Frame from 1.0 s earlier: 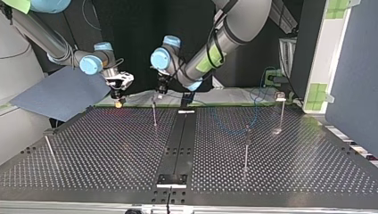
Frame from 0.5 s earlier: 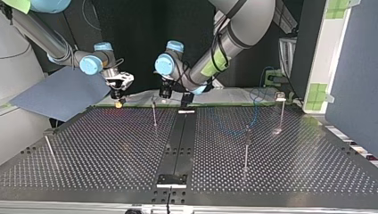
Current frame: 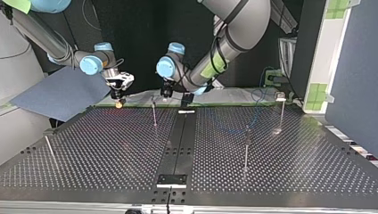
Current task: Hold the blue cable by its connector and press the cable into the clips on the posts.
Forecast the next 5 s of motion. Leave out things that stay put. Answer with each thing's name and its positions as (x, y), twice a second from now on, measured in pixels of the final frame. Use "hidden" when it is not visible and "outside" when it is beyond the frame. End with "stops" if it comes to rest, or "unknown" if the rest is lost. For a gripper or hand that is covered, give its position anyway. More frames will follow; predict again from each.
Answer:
robot's left gripper: (165, 101) (160, 109) (165, 114) (165, 117) (167, 112) (164, 103) (160, 93) (161, 94) (161, 94) (162, 94) (157, 91)
robot's right gripper: (121, 102) (120, 104) (119, 107) stops

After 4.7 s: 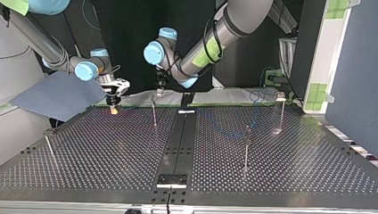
blue cable: (213, 119) (213, 119) (213, 119) (213, 119) (213, 119) (212, 119) (208, 119) (205, 119) stops
robot's left gripper: (160, 92) (156, 90) (163, 94) (169, 90) (178, 83) (189, 74) (197, 64) (201, 55) stops
robot's right gripper: (117, 109) (117, 108) (117, 108) (117, 108) (117, 108) (116, 108) (107, 113) (98, 120) stops

